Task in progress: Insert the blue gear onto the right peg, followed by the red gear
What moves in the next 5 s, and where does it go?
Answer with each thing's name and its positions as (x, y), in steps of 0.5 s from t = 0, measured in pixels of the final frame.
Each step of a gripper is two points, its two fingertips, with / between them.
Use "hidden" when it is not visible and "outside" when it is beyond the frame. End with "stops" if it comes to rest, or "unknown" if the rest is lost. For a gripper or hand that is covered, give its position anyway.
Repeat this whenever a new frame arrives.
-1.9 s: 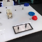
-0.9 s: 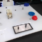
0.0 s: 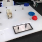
blue gear: (32, 14) (32, 14) (32, 14) (32, 14) (32, 14) (32, 13) (33, 12) (33, 12) (32, 14) (31, 17) (29, 19)
gripper: (35, 8)/outside (31, 13)/(40, 13) (28, 16)/(37, 15) (27, 15)/(36, 14) (26, 16)/(35, 15) (28, 16)/(34, 16) (29, 15)/(35, 14) (28, 13)/(35, 12) (26, 14)/(34, 13) (25, 17)/(34, 16) (22, 21)/(32, 20)

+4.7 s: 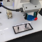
blue gear: (31, 18) (28, 21) (26, 23) (26, 22) (26, 22) (26, 22) (26, 23) (28, 23) (27, 23) (27, 24) (27, 23)
gripper: (24, 19)/(33, 18) (20, 23)/(30, 22) (17, 25)/(27, 25) (17, 25)/(27, 24) (18, 24)/(28, 23) (18, 25)/(28, 24) (18, 25)/(27, 24) (19, 24)/(30, 23) (19, 26)/(29, 25) stops

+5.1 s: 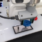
blue gear: (27, 23) (27, 23) (26, 23) (27, 23) (28, 23) (28, 23) (28, 23) (28, 23) stops
gripper: (19, 26)/(29, 25) (19, 24)/(29, 23) (18, 26)/(27, 25) (19, 25)/(28, 24) (21, 25)/(30, 24) (19, 26)/(29, 25) (20, 25)/(30, 24) (19, 26)/(29, 25) stops

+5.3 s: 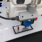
blue gear: (27, 24) (27, 24) (27, 24) (27, 24) (27, 23) (27, 25) (26, 27) (26, 27) (26, 27) stops
gripper: (19, 26)/(29, 25) (19, 26)/(29, 25) (19, 26)/(29, 25) (19, 27)/(29, 26) (19, 26)/(29, 25) (18, 27)/(28, 26) (18, 30)/(27, 29) (18, 29)/(30, 27) (18, 22)/(32, 21) (19, 17)/(31, 15) (21, 15)/(32, 14)

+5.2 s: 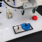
gripper: (21, 15)/(32, 14) (24, 17)/(35, 16) (25, 18)/(36, 17) (25, 18)/(36, 17) (28, 18)/(38, 17) (27, 19)/(37, 18) (29, 22)/(39, 20) (29, 23)/(39, 21) (27, 22)/(37, 20) (27, 22)/(37, 20) (29, 22)/(36, 21)

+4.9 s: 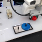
red gear: (34, 18) (35, 17) (36, 15) (35, 15) (32, 17) (30, 21) (29, 23) (28, 23) (27, 24) (27, 25) (26, 25)
gripper: (29, 22)/(36, 21) (31, 20)/(36, 20) (32, 17)/(37, 16) (30, 16)/(36, 16) (27, 18)/(33, 17) (24, 22)/(30, 21) (21, 26)/(28, 25) (20, 26)/(27, 26) (20, 25)/(27, 24) (20, 26)/(27, 25) (19, 28)/(26, 28)

